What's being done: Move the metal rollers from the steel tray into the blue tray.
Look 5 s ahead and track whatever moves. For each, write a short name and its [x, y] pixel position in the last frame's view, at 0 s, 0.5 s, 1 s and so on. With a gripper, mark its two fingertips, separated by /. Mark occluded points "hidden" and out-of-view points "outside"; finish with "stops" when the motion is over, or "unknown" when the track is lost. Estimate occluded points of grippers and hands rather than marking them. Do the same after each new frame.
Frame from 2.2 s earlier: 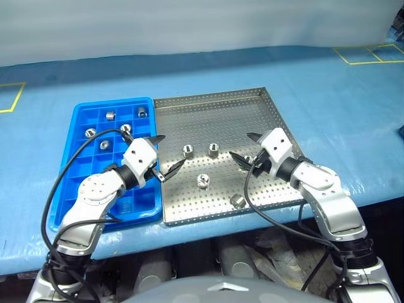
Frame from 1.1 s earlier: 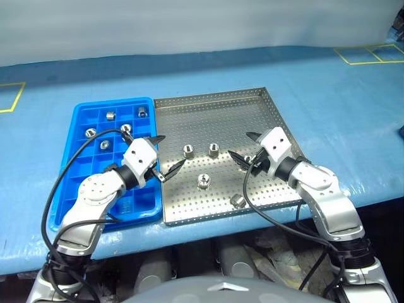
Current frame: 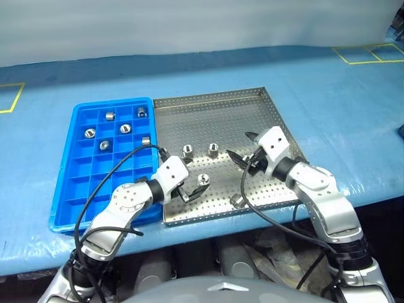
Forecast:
metal roller: [203, 181] [201, 181] [199, 180] [198, 178] [178, 158] [124, 148] hidden [100, 156] [96, 157] [88, 163] [82, 166]
metal roller: [188, 151] [185, 151] [183, 151] [183, 151] [183, 151] [195, 151] [202, 151] [202, 151] [199, 151] [192, 151] [187, 151]
metal roller: [213, 150] [210, 150] [209, 150] [208, 150] [208, 150] [220, 151] [228, 152] [227, 152] [225, 151] [218, 150] [213, 150]
metal roller: [237, 201] [235, 200] [234, 200] [234, 199] [234, 199] [243, 203] [249, 206] [248, 206] [246, 205] [241, 202] [237, 201]
left gripper: [193, 160]/[210, 184] [194, 166]/[210, 188] [197, 170]/[209, 184] [197, 170]/[208, 182] [176, 149]/[188, 160] [119, 142]/[134, 147] [91, 145]/[106, 147] [83, 146]/[111, 149] [140, 134]/[167, 144] [179, 134]/[201, 145] [179, 143]/[199, 152]
right gripper: [245, 133]/[226, 150] [244, 138]/[227, 156] [244, 138]/[227, 156] [244, 136]/[226, 154] [238, 135]/[221, 153] [223, 136]/[208, 156] [216, 138]/[202, 159] [218, 138]/[205, 158] [225, 136]/[210, 155] [233, 136]/[217, 154] [236, 136]/[219, 154]

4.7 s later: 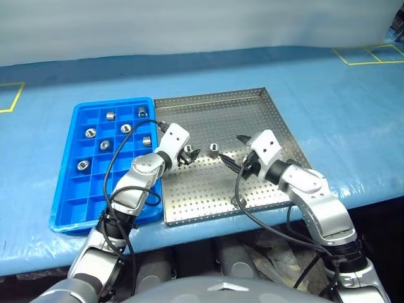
metal roller: [83, 165] [81, 167] [81, 167] [81, 167] hidden [103, 153] [102, 154] [104, 154] [92, 161] [72, 175] [66, 180]
metal roller: [188, 151] [187, 151] [187, 151] [171, 135] [105, 155] [80, 177] [83, 187] [92, 196] [82, 207] [67, 223] [62, 229]
metal roller: [214, 150] [212, 150] [212, 150] [212, 150] [220, 151] [228, 152] [229, 152] [230, 153] [220, 151] [204, 150] [199, 149]
metal roller: [247, 162] [245, 161] [245, 161] [245, 161] hidden hidden hidden hidden [251, 164] [236, 160] [231, 159]
metal roller: [238, 201] [237, 201] [237, 201] [237, 201] [243, 203] [249, 206] [250, 206] [250, 206] [243, 203] [231, 199] [227, 197]
left gripper: [177, 139]/[201, 150] [181, 146]/[198, 153] [182, 146]/[197, 152] [165, 129]/[181, 135] [95, 150]/[115, 153] [70, 173]/[92, 175] [73, 181]/[96, 184] [82, 165]/[115, 170] [160, 142]/[184, 155] [190, 138]/[213, 154] [193, 142]/[211, 155]
right gripper: [236, 136]/[219, 154] [236, 136]/[218, 153] [236, 135]/[218, 152] [235, 134]/[217, 151] [224, 136]/[208, 154] [214, 136]/[200, 156] [214, 135]/[200, 155] [216, 134]/[202, 153] [240, 130]/[222, 147] [251, 131]/[231, 147] [251, 132]/[231, 148]

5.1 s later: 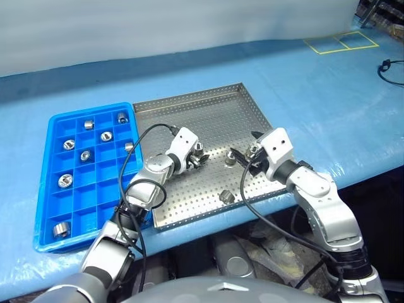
metal roller: [65, 181] [65, 181] [65, 181] [78, 172] [91, 163] [102, 156] [102, 156] [97, 159] [84, 168] [71, 175] [78, 171]
metal roller: [61, 230] [61, 230] [61, 230] hidden hidden hidden hidden hidden [76, 214] [66, 223] [71, 218]
metal roller: [198, 149] [199, 148] [175, 138] [144, 150] [126, 160] [111, 169] [116, 175] hidden [102, 188] [92, 195] [97, 191]
metal roller: [230, 158] [230, 158] [230, 158] hidden hidden hidden hidden hidden [247, 162] [237, 158] [241, 161]
metal roller: [252, 151] [252, 151] hidden hidden hidden [285, 165] [285, 165] hidden hidden hidden hidden
metal roller: [227, 197] [227, 197] [227, 197] [234, 200] [242, 203] [249, 206] [249, 206] [246, 205] [238, 201] [230, 198] [234, 199]
left gripper: [193, 143]/[210, 155] [194, 142]/[207, 151] [169, 133]/[185, 141] [137, 145]/[155, 151] [117, 156]/[137, 162] [101, 165]/[122, 170] [93, 162]/[124, 168] [161, 139]/[186, 153] [195, 144]/[214, 164] [202, 153]/[218, 175] [199, 152]/[217, 175]
right gripper: [251, 132]/[230, 148] [250, 132]/[230, 148] [235, 140]/[218, 157] [226, 144]/[210, 163] [218, 148]/[205, 168] [211, 151]/[200, 171] [212, 149]/[200, 169] [240, 142]/[224, 160] [248, 145]/[230, 160] [241, 148]/[223, 158] [241, 150]/[224, 160]

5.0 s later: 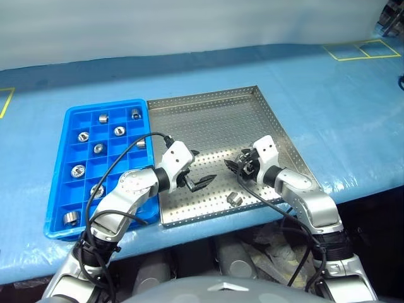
metal roller: [78, 171] [80, 170] [86, 166] [94, 159] [101, 156] [106, 153] [107, 152] [109, 151] [102, 154] [83, 165] [80, 167]
metal roller: [71, 218] [73, 217] hidden hidden hidden hidden hidden [97, 191] [90, 196] [75, 210] [73, 212]
metal roller: [241, 161] [243, 163] [219, 150] [185, 133] [159, 139] [143, 147] [144, 148] [144, 150] [138, 153] [121, 159] [119, 161]
metal roller: hidden hidden hidden hidden hidden [291, 171] [291, 171] [292, 172] hidden [270, 160] [268, 158]
metal roller: [234, 199] [235, 200] [240, 202] [246, 205] hidden hidden hidden [251, 210] [248, 207] [235, 201] [234, 200]
left gripper: [199, 152]/[217, 175] [198, 151]/[215, 174] [173, 153]/[193, 174] [139, 155]/[165, 174] [134, 162]/[162, 180] [133, 164]/[162, 182] [140, 160]/[167, 178] [146, 155]/[172, 175] [166, 150]/[190, 171] [190, 147]/[211, 169] [190, 148]/[211, 169]
right gripper: [241, 150]/[224, 160] [244, 155]/[229, 164] [219, 143]/[207, 153] [182, 126]/[172, 139] [156, 132]/[147, 146] [142, 137]/[133, 153] [150, 126]/[140, 144] [158, 114]/[147, 134] [226, 120]/[209, 136] [266, 146]/[248, 154] [268, 148]/[251, 157]

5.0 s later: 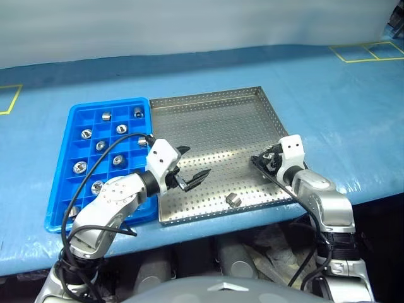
metal roller: [80, 167] [80, 167] [84, 165] [82, 166] [82, 166] [90, 161] [99, 156] [106, 151] [107, 151] [108, 150] [93, 159]
metal roller: [73, 212] [73, 212] [76, 210] [75, 210] [75, 210] hidden hidden hidden hidden [95, 193] [83, 203]
metal roller: [97, 187] [97, 187] [101, 185] [100, 186] [100, 186] [107, 182] [114, 177] [120, 173] [122, 172] [123, 171] [110, 179]
metal roller: [119, 161] [119, 161] [122, 159] [121, 160] [121, 160] [128, 157] [136, 154] [142, 151] [143, 150] [143, 150] [131, 155]
metal roller: [268, 158] [268, 156] [268, 158] [271, 158] [267, 157] [230, 152] [193, 146] [165, 151] [164, 161] [163, 171] [151, 177]
metal roller: [234, 200] [234, 200] [236, 201] [235, 201] [235, 201] [240, 204] [246, 207] [249, 209] [250, 209] [250, 210] [243, 205]
left gripper: [190, 148]/[211, 169] [189, 148]/[210, 169] [186, 148]/[207, 169] [188, 147]/[209, 168] [188, 148]/[209, 169] [165, 161]/[188, 180] [142, 173]/[167, 192] [128, 183]/[155, 201] [138, 179]/[164, 198] [147, 175]/[173, 194] [179, 164]/[201, 187]
right gripper: [268, 148]/[251, 157] [267, 147]/[254, 154] [261, 138]/[247, 145] [270, 144]/[255, 152] [266, 149]/[251, 157] [229, 144]/[216, 155] [191, 139]/[180, 152] [165, 140]/[155, 156] [169, 135]/[156, 154] [172, 131]/[158, 153] [235, 146]/[225, 171]

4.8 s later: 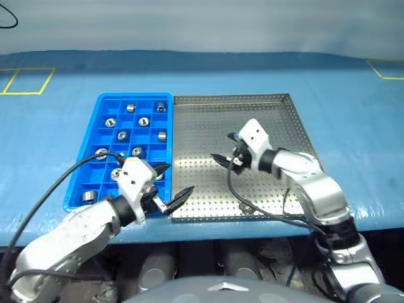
metal roller: [101, 154] [81, 166] [81, 167] [87, 164] [88, 164] [88, 163] [89, 162] [91, 162] [92, 160] [105, 152] [110, 149]
metal roller: [90, 197] [73, 211] [73, 213] [78, 209] [79, 208] [79, 208] [80, 207] [81, 206] [82, 204] [93, 194] [98, 190]
metal roller: [117, 175] [101, 186] [101, 187] [106, 184] [107, 183] [107, 183] [108, 182] [109, 181] hidden [126, 170] [126, 170]
metal roller: [138, 152] [121, 160] [121, 161] [126, 159] [126, 159] [127, 158] [127, 157] [128, 157] [130, 156] [141, 151] [146, 149]
metal roller: [157, 174] [142, 180] [143, 180] [146, 179] hidden hidden hidden hidden [151, 176] [160, 173] hidden
metal roller: [247, 207] [235, 201] [236, 202] [234, 203] [229, 203] [225, 202] [218, 203] [212, 200] [190, 164] [152, 169] [136, 178]
left gripper: [170, 165]/[194, 186] [192, 164]/[211, 189] [193, 170]/[213, 195] [191, 169]/[211, 192] [189, 168]/[210, 191] [187, 168]/[208, 189] [185, 166]/[206, 187] [183, 166]/[204, 186] [151, 178]/[175, 198] [117, 190]/[145, 208] [106, 193]/[136, 208]
right gripper: [227, 134]/[211, 155] [247, 164]/[247, 195] [235, 172]/[237, 202] [223, 179]/[230, 207] [221, 182]/[226, 207] [218, 185]/[223, 208] [210, 190]/[215, 208] [206, 190]/[211, 206] [188, 155]/[186, 171] [151, 160]/[149, 177] [135, 169]/[133, 186]

